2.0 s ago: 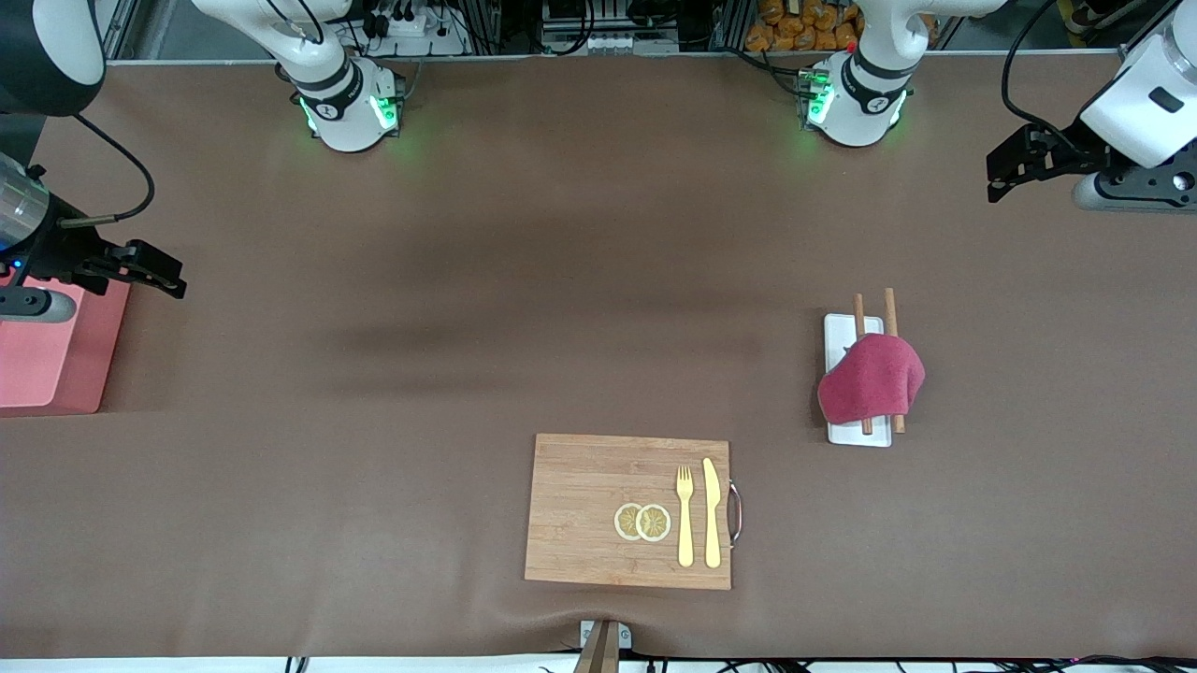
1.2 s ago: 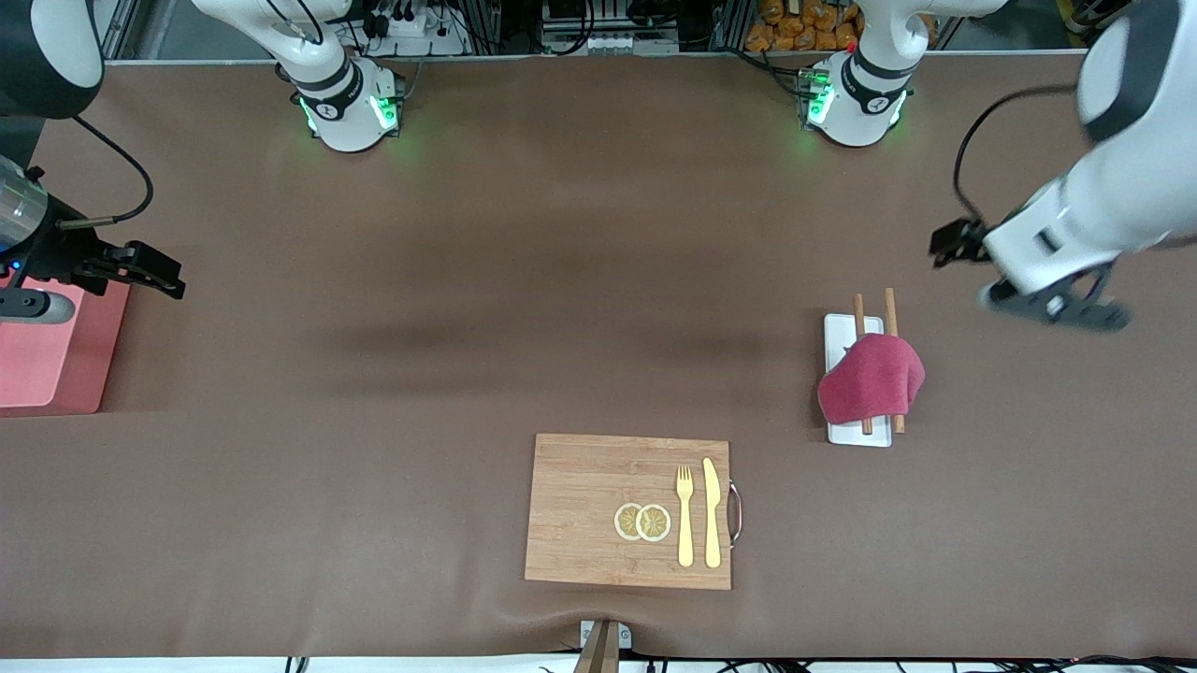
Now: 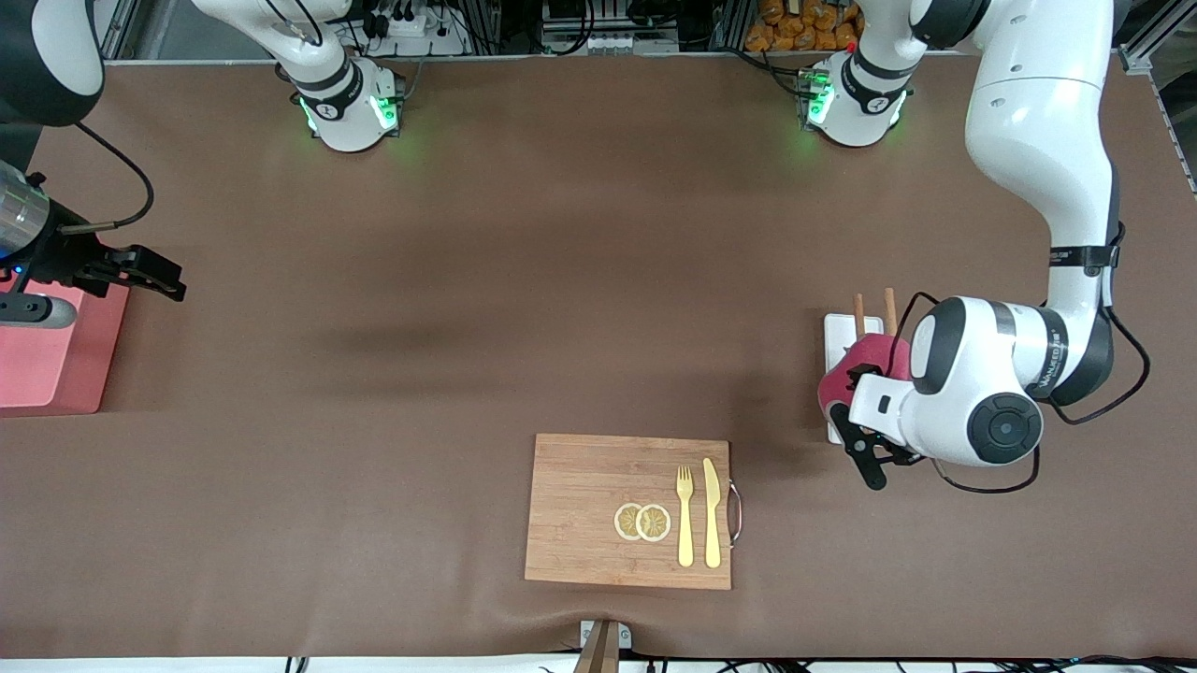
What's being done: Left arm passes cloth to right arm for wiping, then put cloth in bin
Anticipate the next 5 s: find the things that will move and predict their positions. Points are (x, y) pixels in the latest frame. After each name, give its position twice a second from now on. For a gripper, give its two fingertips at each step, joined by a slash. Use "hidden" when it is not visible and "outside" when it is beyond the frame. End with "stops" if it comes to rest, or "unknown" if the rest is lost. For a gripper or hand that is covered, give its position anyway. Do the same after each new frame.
dark pink cloth: (872, 380) (872, 380) (872, 380) (878, 386) (858, 387) (674, 348) (515, 298) (470, 285) (462, 283) (476, 279) (480, 278)
robot's left gripper: (852, 387)/(879, 437) (857, 379)/(882, 429) (863, 384)/(878, 410) (877, 398)/(878, 399) (856, 375)/(857, 376) (659, 317)/(660, 317) (512, 277)/(514, 277) (460, 266)/(461, 266) (450, 262)/(452, 262) (450, 262)/(452, 262) (446, 267)/(474, 267)
robot's right gripper: (108, 290)/(179, 294) (104, 290)/(175, 295) (102, 292)/(172, 296) (102, 292)/(172, 296) (104, 292)/(173, 299) (183, 251)/(229, 284) (279, 230)/(307, 284) (358, 232)/(376, 295) (414, 227)/(428, 292) (475, 244)/(482, 278) (474, 264)/(474, 268)

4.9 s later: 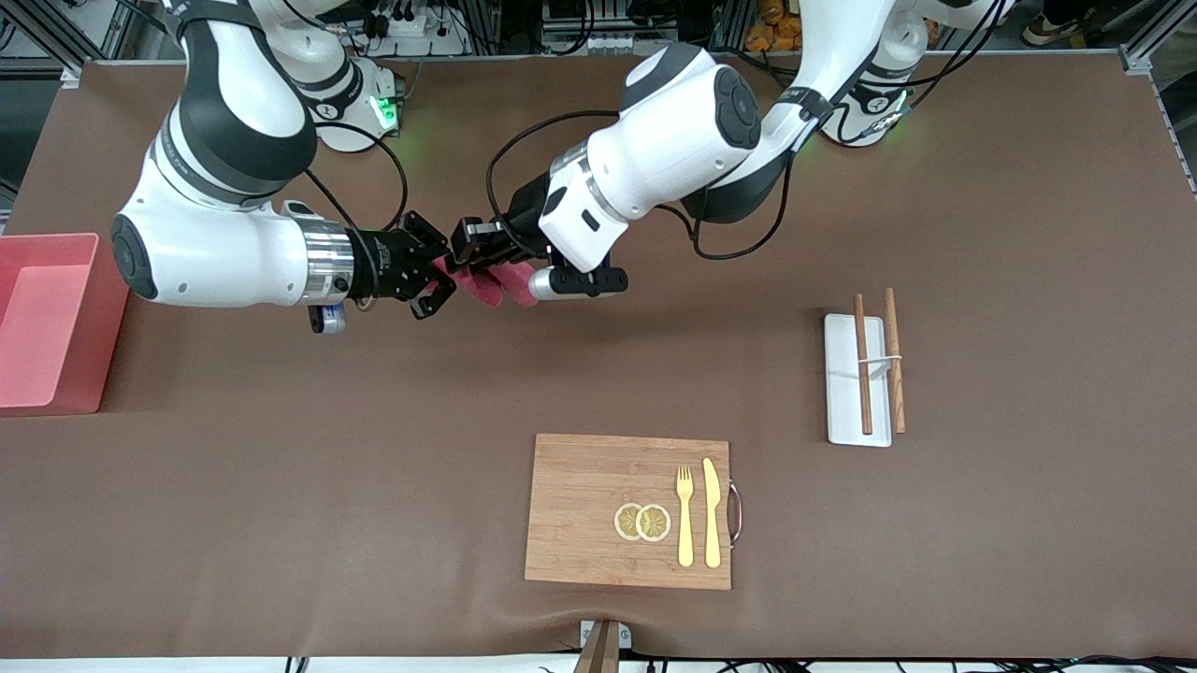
dark pink cloth: (483, 279) (472, 277) (468, 299) (430, 327) (309, 340) (155, 351) (160, 358) (263, 352) (382, 343) (348, 340) (228, 340)
robot's left gripper: (447, 265)/(466, 265) (539, 335)/(594, 327) (718, 366)/(776, 356) (845, 331)/(915, 328) (957, 294)/(1035, 294) (976, 215)/(1056, 217) (991, 203)/(1071, 208) (998, 207)/(1081, 213) (1001, 207)/(1085, 212) stops
robot's right gripper: (474, 264)/(475, 267) (462, 262)/(464, 265) (458, 305)/(460, 308) (439, 326)/(441, 328) (296, 349)/(298, 350) (149, 361)/(152, 360) (148, 362)/(151, 362) (245, 369)/(248, 369) (373, 358)/(376, 359) (433, 346)/(435, 347) (298, 361)/(300, 362)

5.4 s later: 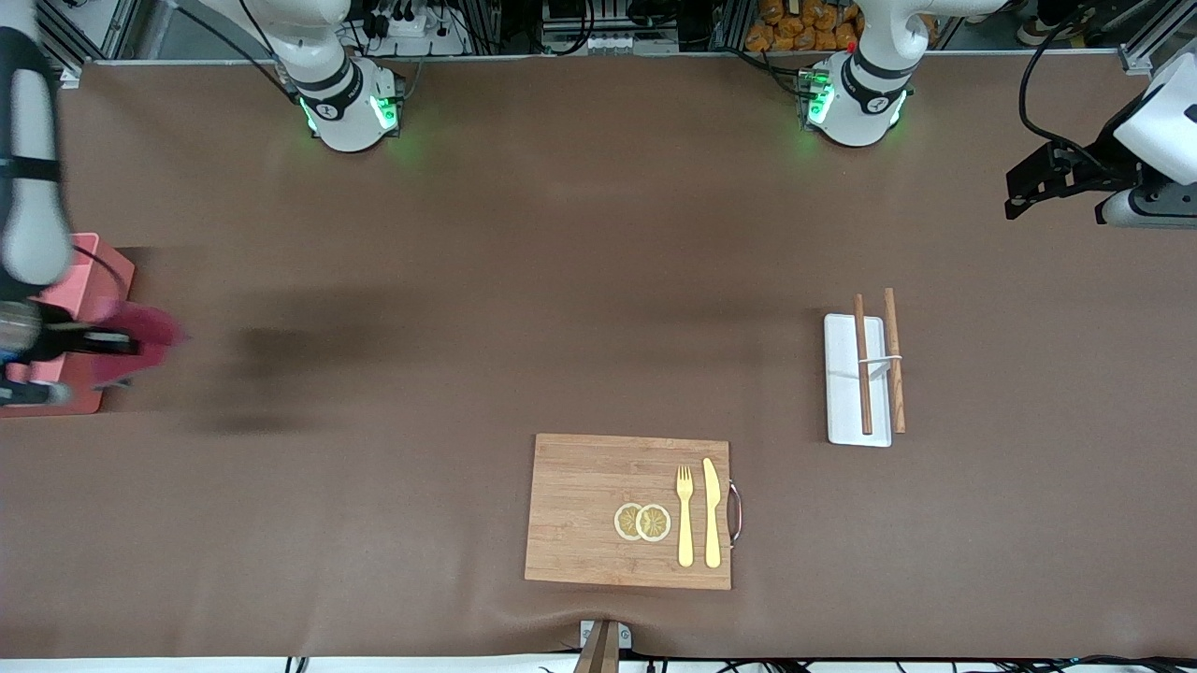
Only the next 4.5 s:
dark pink cloth: (131, 340) (48, 314) (33, 320) (42, 330) stops
robot's right gripper: (137, 348)/(140, 348) outside (22, 323)/(31, 320) outside/(28, 324) outside/(52, 308) (96, 310)/(158, 306) (140, 287)/(204, 291) (109, 284)/(175, 289) (114, 295)/(180, 306) (102, 311)/(169, 323)

